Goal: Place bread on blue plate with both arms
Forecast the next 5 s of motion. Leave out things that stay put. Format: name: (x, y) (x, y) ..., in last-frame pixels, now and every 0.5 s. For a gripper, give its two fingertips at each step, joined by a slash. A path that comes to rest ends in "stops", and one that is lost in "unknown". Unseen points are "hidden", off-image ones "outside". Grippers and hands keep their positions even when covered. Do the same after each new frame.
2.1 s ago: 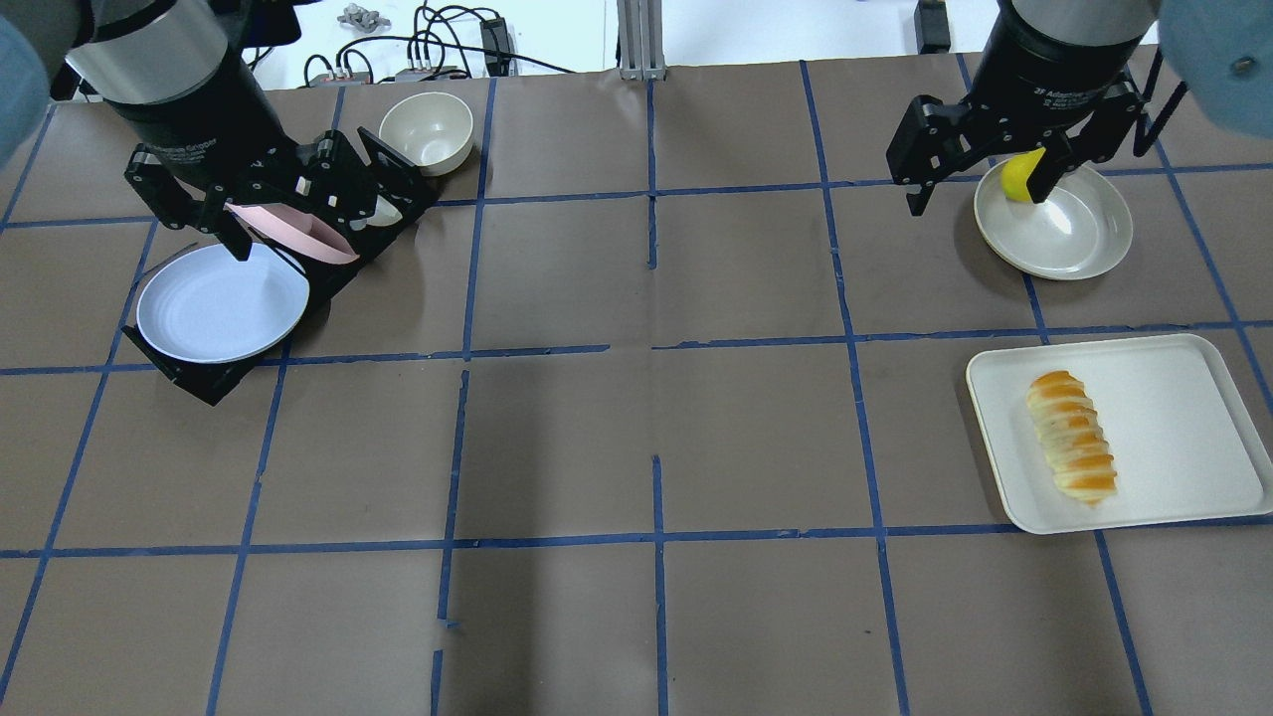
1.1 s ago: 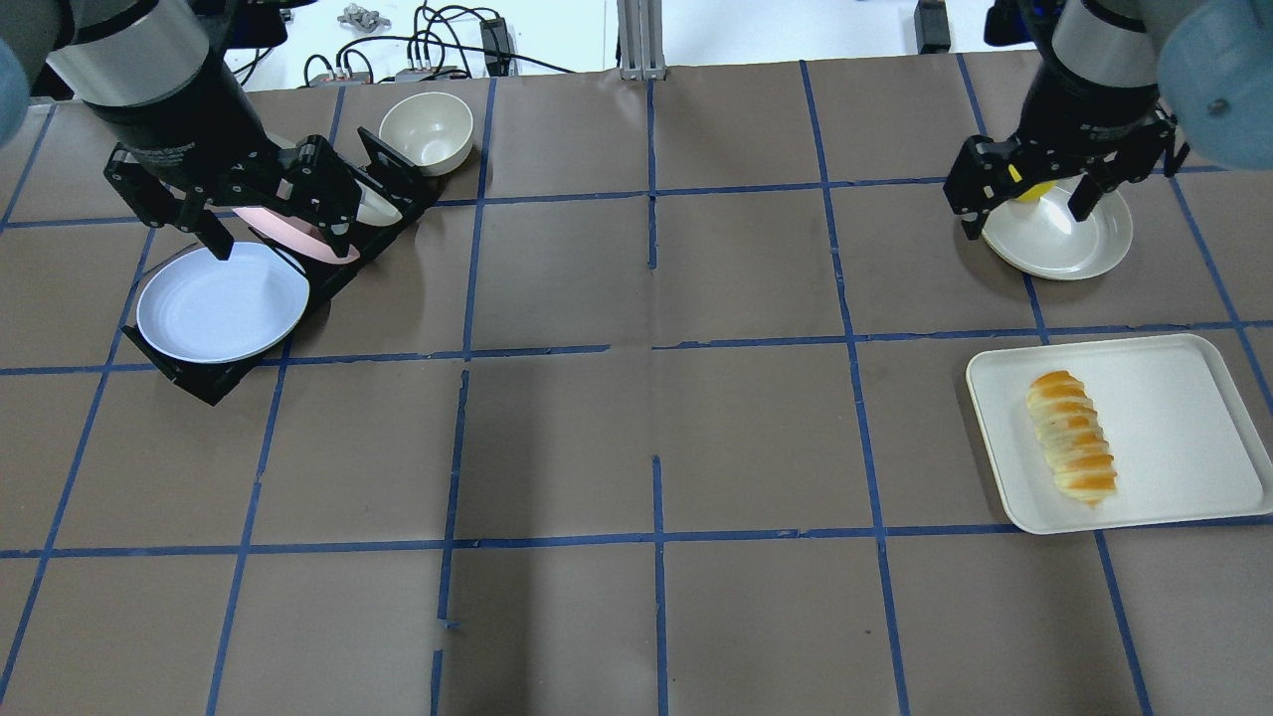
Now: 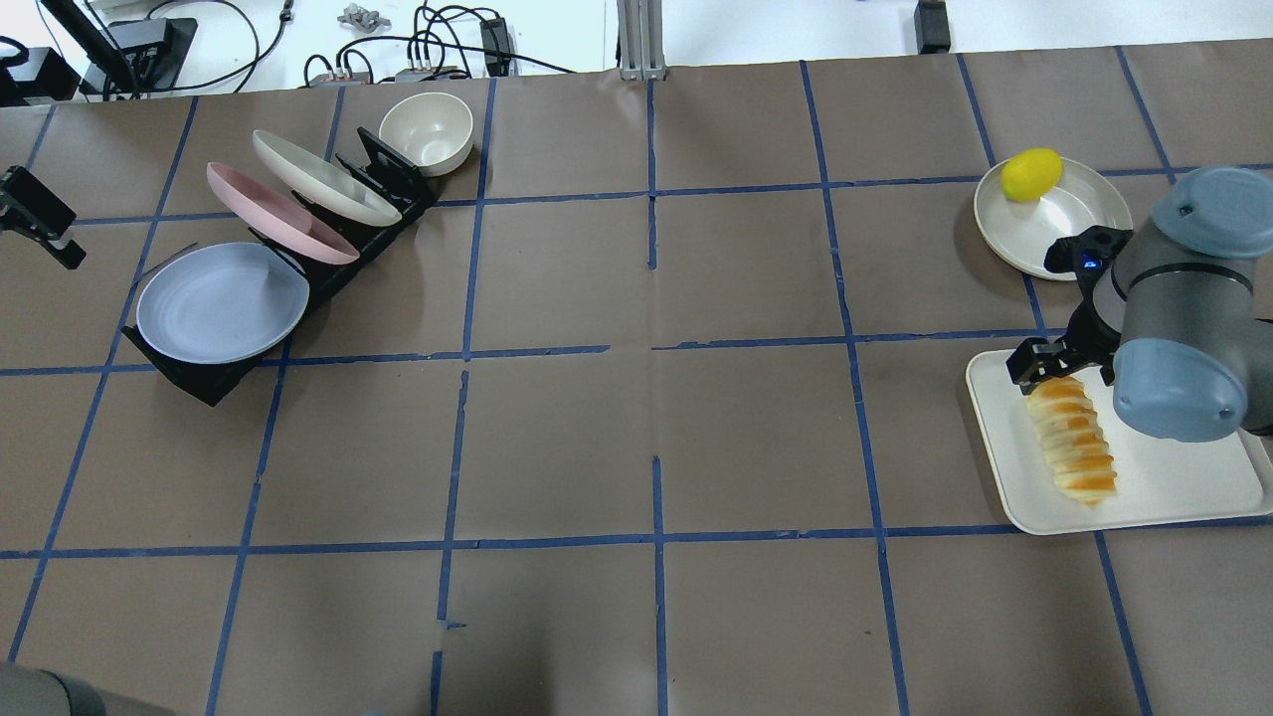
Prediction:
blue plate: (223, 302) (223, 302) (223, 302) (223, 302) (214, 296) (196, 301) (233, 318) (336, 338) (482, 330) (600, 327) (621, 328)
golden bread roll: (1072, 436) (1072, 436) (1071, 437) (1073, 438) (1114, 399) (1114, 324) (1050, 265) (960, 240) (920, 246) (907, 252) (845, 263)
robot's left gripper: outside/(76, 261) (57, 270)/(111, 269) (120, 284)/(165, 281) (153, 294)/(170, 292) (157, 285)/(160, 284) (137, 283)/(140, 283) (124, 309)/(127, 309) (245, 327)/(248, 326) (408, 310)/(412, 309) (534, 302)/(538, 302) (565, 291)/(577, 291)
robot's right gripper: (1024, 384)/(1100, 377) (1021, 421)/(1093, 411) (1022, 430)/(1084, 419) (1050, 423)/(1064, 421) (1085, 397)/(1100, 393) (1105, 300)/(1123, 296) (994, 229)/(1014, 223) (913, 213)/(933, 207) (892, 225)/(910, 221) (881, 231)/(895, 229) (869, 252)/(883, 250)

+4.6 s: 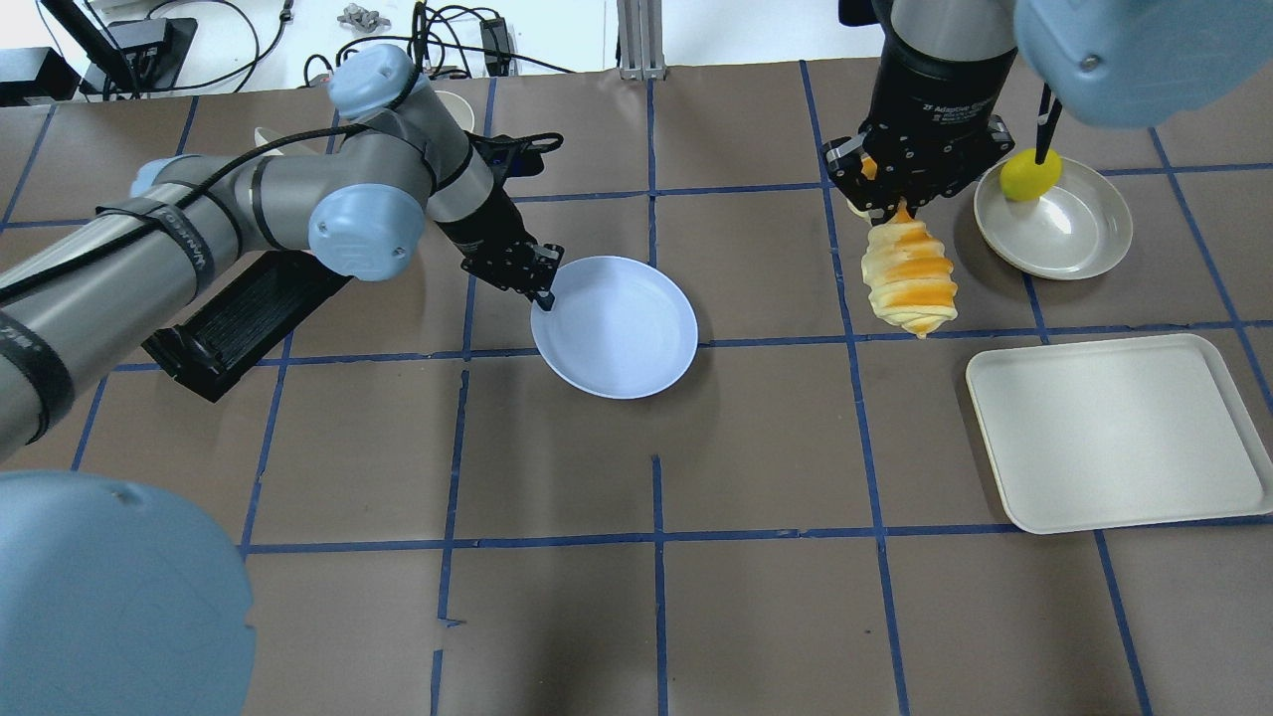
golden bread roll: (905, 253) (836, 265) (768, 277) (699, 290) (678, 304) (659, 319) (642, 327) stops
robot's left gripper: (544, 302)/(547, 302) (561, 284)/(580, 284) (437, 243)/(506, 243) (285, 248)/(375, 249) (260, 267)/(358, 268) (264, 260)/(362, 259) (270, 263)/(368, 260) stops
robot's right gripper: (881, 232)/(895, 230) (865, 252)/(878, 251) (786, 263)/(796, 261) (691, 268)/(699, 266) (653, 274)/(660, 273) (644, 291)/(652, 289) (619, 310)/(669, 295) (615, 291)/(685, 272) (681, 190)/(764, 178) (818, 137)/(914, 134) (886, 249)/(990, 248)

